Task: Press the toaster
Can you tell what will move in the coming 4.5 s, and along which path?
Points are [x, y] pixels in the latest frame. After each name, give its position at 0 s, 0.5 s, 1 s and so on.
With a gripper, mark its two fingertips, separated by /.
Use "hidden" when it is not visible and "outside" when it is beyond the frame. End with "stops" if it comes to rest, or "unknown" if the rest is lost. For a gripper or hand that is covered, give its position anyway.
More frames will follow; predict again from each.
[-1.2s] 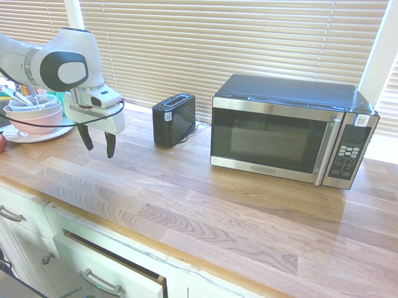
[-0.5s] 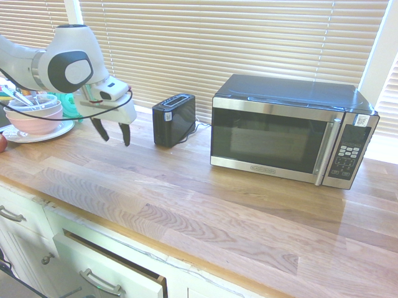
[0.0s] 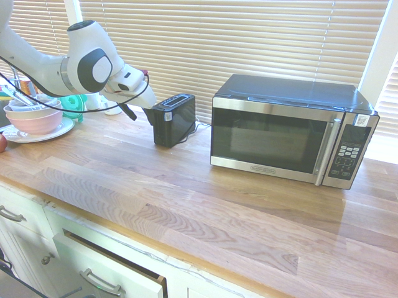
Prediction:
black toaster lever: [159, 118] [159, 118] [159, 118] [159, 118] [159, 118] [159, 118] [159, 118] [159, 118] [160, 123] [160, 127]
gripper: [154, 121]/[137, 117] [156, 116]/[139, 111] [162, 104]/[144, 103] [166, 103]/[149, 102] [166, 103]/[149, 103] [166, 103]/[150, 103] [166, 107]/[155, 107] [160, 107]/[158, 108] [161, 117]/[161, 117] [161, 124]/[161, 124]

